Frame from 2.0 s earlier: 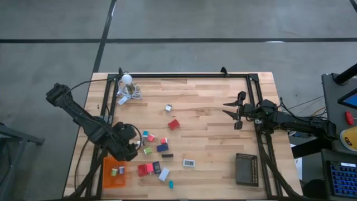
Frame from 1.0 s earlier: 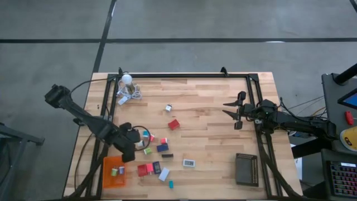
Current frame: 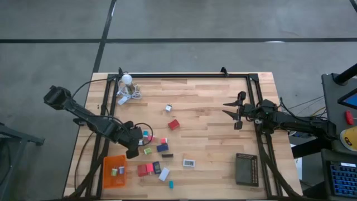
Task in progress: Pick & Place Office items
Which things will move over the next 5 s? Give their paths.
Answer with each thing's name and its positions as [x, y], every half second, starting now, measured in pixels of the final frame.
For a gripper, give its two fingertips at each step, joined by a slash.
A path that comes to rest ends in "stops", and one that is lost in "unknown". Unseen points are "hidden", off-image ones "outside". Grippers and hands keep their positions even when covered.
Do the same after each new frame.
white and black stamp: [141, 143] [141, 143] [141, 143] [141, 143] [141, 143] [141, 143] [134, 150] [125, 158] [118, 168] [118, 174] [119, 176]
robot's left gripper: [138, 138]/[140, 146] [140, 138]/[141, 146] [139, 138]/[140, 146] [141, 139]/[142, 147] [141, 141]/[142, 145] [141, 141]/[141, 145] [135, 147]/[135, 152] [125, 157]/[125, 162] [118, 167]/[117, 173] [119, 174]/[119, 180] [119, 177]/[119, 183]

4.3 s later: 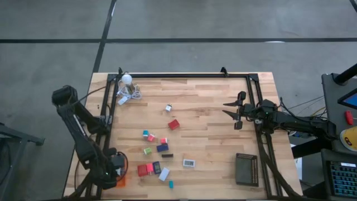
white and black stamp: [118, 173] [119, 175] [120, 178] [120, 180] [120, 180] [120, 180] hidden hidden [119, 182] stops
robot's left gripper: [119, 170]/[119, 176] [118, 177]/[118, 183] [120, 177]/[120, 183] [121, 179]/[121, 185] [120, 179]/[120, 185] [121, 178]/[121, 185] [121, 178]/[121, 185] [121, 178]/[121, 185] [122, 170]/[123, 177] [134, 141]/[135, 146] [137, 131]/[141, 134]

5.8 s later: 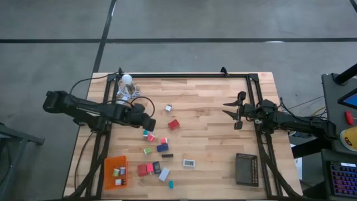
teal and white stamp: [146, 134] [146, 134] hidden hidden hidden hidden [133, 145] [122, 161] [116, 169] hidden hidden
robot's left gripper: [144, 121]/[149, 123] [142, 129]/[149, 130] [141, 133]/[147, 134] [142, 133]/[148, 135] [143, 133]/[147, 135] [141, 131]/[145, 133] [134, 140]/[137, 143] [121, 160]/[124, 164] [112, 170]/[115, 174] stops

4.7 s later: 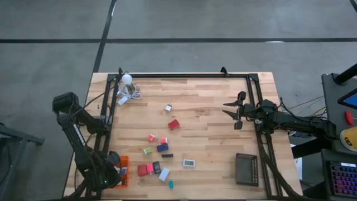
robot's left gripper: [113, 169]/[115, 173] [113, 167]/[117, 174] [113, 168]/[117, 174] [113, 169]/[117, 176] [115, 165]/[119, 172] [127, 150]/[132, 156] [138, 141]/[143, 147] [146, 141]/[150, 148] [147, 142]/[151, 149] [148, 145]/[151, 152] [147, 146]/[150, 153]

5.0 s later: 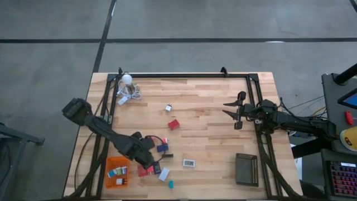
bright green stamp: hidden hidden hidden hidden hidden [143, 149] hidden hidden [120, 161] [122, 163] [123, 165]
robot's left gripper: [147, 146]/[150, 153] [147, 146]/[151, 153] [148, 147]/[150, 153] [148, 148]/[150, 152] [148, 149]/[151, 154] [145, 147]/[148, 152] [135, 150]/[138, 155] [124, 158]/[127, 163] [120, 162]/[123, 166] [121, 163]/[125, 167] [123, 164]/[126, 168]

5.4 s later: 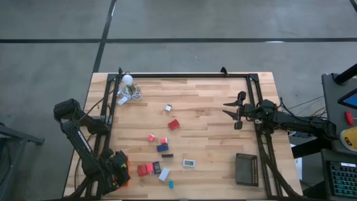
robot's left gripper: [123, 164]/[126, 168] [123, 163]/[127, 169] [122, 163]/[127, 169] [120, 164]/[124, 171] [123, 154]/[128, 159] [131, 138]/[137, 143] [139, 135]/[145, 140] [146, 134]/[151, 139] [148, 134]/[154, 139] stops

